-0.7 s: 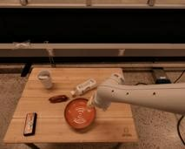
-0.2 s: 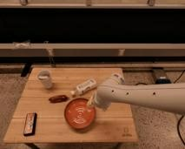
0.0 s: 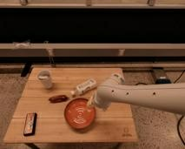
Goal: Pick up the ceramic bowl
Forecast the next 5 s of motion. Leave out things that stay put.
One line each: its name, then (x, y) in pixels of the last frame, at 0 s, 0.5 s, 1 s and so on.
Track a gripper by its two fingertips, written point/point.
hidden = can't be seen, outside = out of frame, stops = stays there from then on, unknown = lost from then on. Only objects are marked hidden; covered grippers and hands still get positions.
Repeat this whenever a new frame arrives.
robot's right gripper: (103, 110)/(86, 107) (103, 110)/(86, 107) (103, 110)/(86, 107) (103, 110)/(86, 107) (103, 110)/(86, 107) (103, 110)/(86, 107) (103, 110)/(86, 107) (103, 107)/(86, 107) (99, 103)/(83, 105) (98, 103)/(83, 106) (99, 105)/(84, 108)

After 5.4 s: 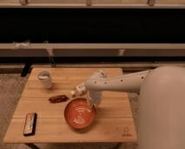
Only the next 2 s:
red-orange ceramic bowl: (80, 114) (81, 111) (79, 109) (78, 106) (76, 105)
robot's right gripper: (96, 107)/(88, 109) (94, 109)/(93, 109) (94, 106)/(93, 106) (92, 103)/(90, 103) (91, 102)/(89, 102)

